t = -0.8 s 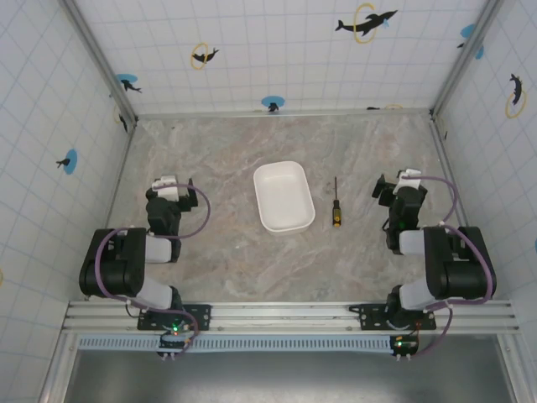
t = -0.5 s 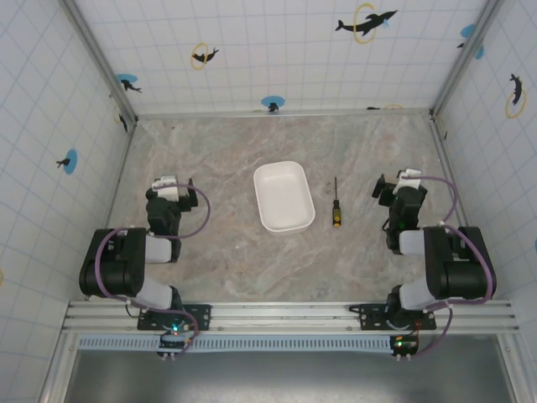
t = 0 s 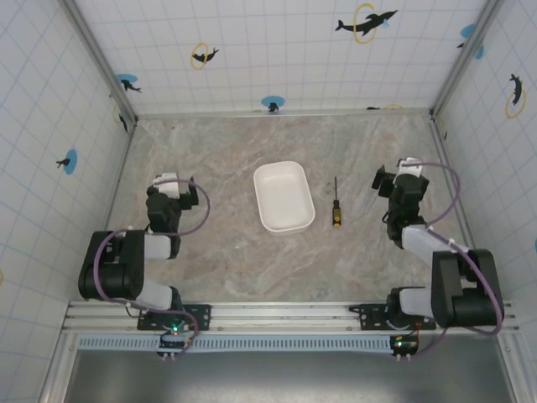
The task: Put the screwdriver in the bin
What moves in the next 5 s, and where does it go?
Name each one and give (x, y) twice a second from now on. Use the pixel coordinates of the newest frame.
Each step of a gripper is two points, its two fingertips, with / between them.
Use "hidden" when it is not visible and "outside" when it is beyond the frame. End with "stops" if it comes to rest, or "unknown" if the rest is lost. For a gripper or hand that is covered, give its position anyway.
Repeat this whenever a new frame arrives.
black and yellow screwdriver: (336, 204) (336, 204) (336, 204) (336, 204) (337, 204) (337, 203) (337, 184) (330, 166) (301, 158) (294, 179) (288, 200)
robot's left gripper: (163, 180)/(192, 179) (183, 163)/(210, 165) (207, 181)/(231, 183) (210, 188)/(234, 189) stops
robot's right gripper: (383, 167)/(414, 174) (348, 178)/(378, 180) (331, 205)/(354, 206) (329, 210)/(347, 210) (331, 214)/(345, 214) (333, 215)/(343, 215) (334, 215)/(341, 215) (331, 171)/(338, 171) (295, 178)/(303, 176) (287, 201)/(294, 200) (287, 212)/(294, 211)

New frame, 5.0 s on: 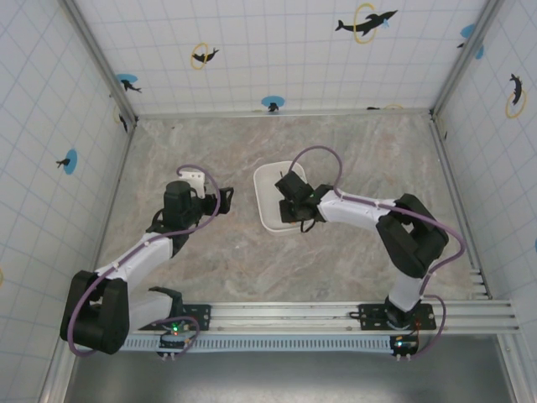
robot's left gripper: (207, 188)/(232, 190) (206, 188)/(231, 190) (206, 188)/(231, 190) (196, 177)/(224, 179) (172, 167)/(203, 167) (160, 179)/(190, 178) (161, 178)/(191, 179) (164, 180)/(194, 181) stops
robot's right gripper: (287, 212)/(294, 211) (287, 216)/(294, 216) (283, 215)/(297, 213) (285, 200)/(304, 193) (354, 179)/(375, 176) (384, 178)/(405, 180) (387, 178)/(408, 181) (387, 176)/(407, 180) (385, 176)/(409, 181) stops

